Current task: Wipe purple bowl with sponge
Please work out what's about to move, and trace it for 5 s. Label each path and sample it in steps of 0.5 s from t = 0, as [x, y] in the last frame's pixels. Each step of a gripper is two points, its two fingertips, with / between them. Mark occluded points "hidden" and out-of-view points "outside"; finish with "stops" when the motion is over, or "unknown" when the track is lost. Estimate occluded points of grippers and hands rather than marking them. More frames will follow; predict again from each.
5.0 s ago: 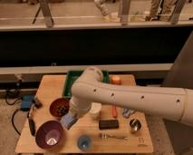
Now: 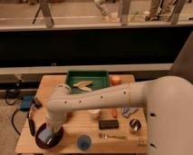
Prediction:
blue sponge: [46, 135] [46, 135] [46, 135] [46, 135] [46, 135] [46, 135] [47, 135] [47, 137] [47, 139] stops
robot's right gripper: [53, 133]/[51, 132] [53, 133]/[51, 132] [53, 133]/[51, 132] [54, 132]/[52, 132] [52, 132]/[51, 132] [53, 132]/[52, 132] [53, 132]/[51, 132] [52, 134]/[51, 134] [53, 137]/[52, 136] [55, 138]/[54, 137] [54, 138]/[52, 138]

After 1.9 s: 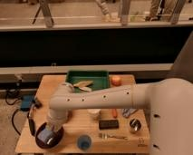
blue sponge: [46, 135] [46, 136] [47, 134] [47, 137] [47, 139] [48, 140] [48, 141] [43, 140] [39, 139] [41, 138] [47, 138]
purple bowl: [49, 135] [49, 135] [49, 135] [49, 135] [49, 135] [49, 135] [50, 135] [48, 137] [46, 139] [45, 139] [47, 136]
robot's right gripper: [53, 132]/[51, 132] [53, 133]/[51, 132] [53, 132]/[51, 132] [53, 134]/[51, 133] [53, 136]/[51, 136] [55, 137]/[53, 137] [54, 139]/[53, 138] [50, 137]/[49, 137] [44, 136]/[43, 135] [46, 135]/[44, 135] [54, 135]/[52, 135]

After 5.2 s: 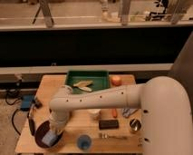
blue sponge: [50, 138] [49, 139] [45, 140] [41, 139] [42, 138] [47, 139] [50, 139] [46, 139] [42, 139] [40, 137] [43, 136]
robot's right gripper: [56, 136]/[54, 135] [55, 137]/[54, 136] [50, 137]/[48, 137] [47, 135]/[45, 135] [47, 134]/[46, 134] [52, 136]/[51, 135] [56, 137]/[55, 136] [52, 137]/[51, 137] [47, 136]/[46, 136] [45, 134]/[44, 133] [49, 134]/[48, 133]

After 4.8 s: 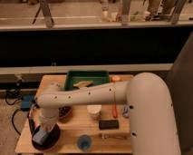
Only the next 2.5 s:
blue sponge: [41, 136] [47, 137] [50, 138] [47, 140] [41, 141] [37, 140]
purple bowl: [46, 136] [47, 135] [49, 134] [49, 135] [47, 137] [45, 138]
robot's right gripper: [46, 133]/[45, 133] [53, 134]/[52, 133] [57, 135]/[55, 135] [53, 138]/[52, 137] [47, 137]/[45, 137] [43, 136]/[41, 136]

